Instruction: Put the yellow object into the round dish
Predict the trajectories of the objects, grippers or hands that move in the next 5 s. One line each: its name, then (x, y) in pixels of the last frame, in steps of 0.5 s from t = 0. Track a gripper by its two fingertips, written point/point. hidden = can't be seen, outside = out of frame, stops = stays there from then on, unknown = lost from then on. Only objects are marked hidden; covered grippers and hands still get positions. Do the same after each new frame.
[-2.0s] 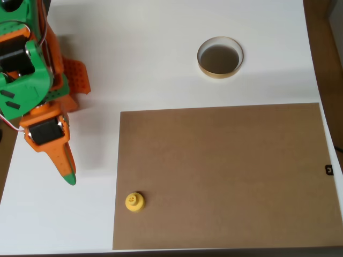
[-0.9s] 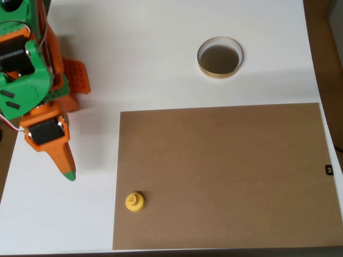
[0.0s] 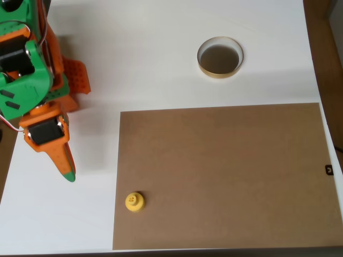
gripper: (74, 179)/(74, 180) (74, 179)/(74, 180) (74, 179)/(74, 180) (78, 177)/(78, 177) (74, 179)/(74, 181) (79, 177)/(82, 186) (105, 175)/(115, 186) (114, 179)/(137, 203) (122, 185)/(147, 211) (127, 192)/(144, 210) (129, 195)/(136, 203)

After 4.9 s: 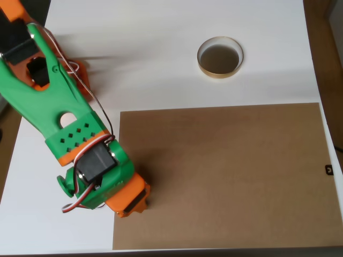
small yellow cylinder with knob: hidden (135, 193) (144, 144) (152, 105) (162, 73) (181, 65) (199, 57) (213, 51) (219, 47) (221, 50) (222, 52)
gripper: (129, 195)/(137, 203) (131, 189)/(140, 196) (141, 144)/(152, 147) (150, 101)/(162, 101) (155, 79)/(166, 76) (178, 61)/(189, 57) (192, 60)/(201, 57) (210, 56)/(220, 52) (212, 52)/(221, 49) (210, 52)/(230, 45) (195, 60)/(217, 52)

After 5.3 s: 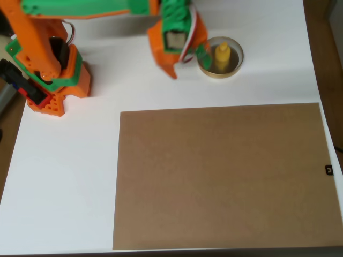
gripper: (178, 80)/(201, 72) (149, 135)/(177, 135) (129, 182)/(150, 196) (117, 179)/(132, 193) (105, 170)/(114, 181) (90, 174)/(95, 186) (83, 175)/(86, 187) (79, 176)/(81, 191) (78, 177)/(79, 190) (78, 177)/(78, 184) (78, 176)/(78, 179)

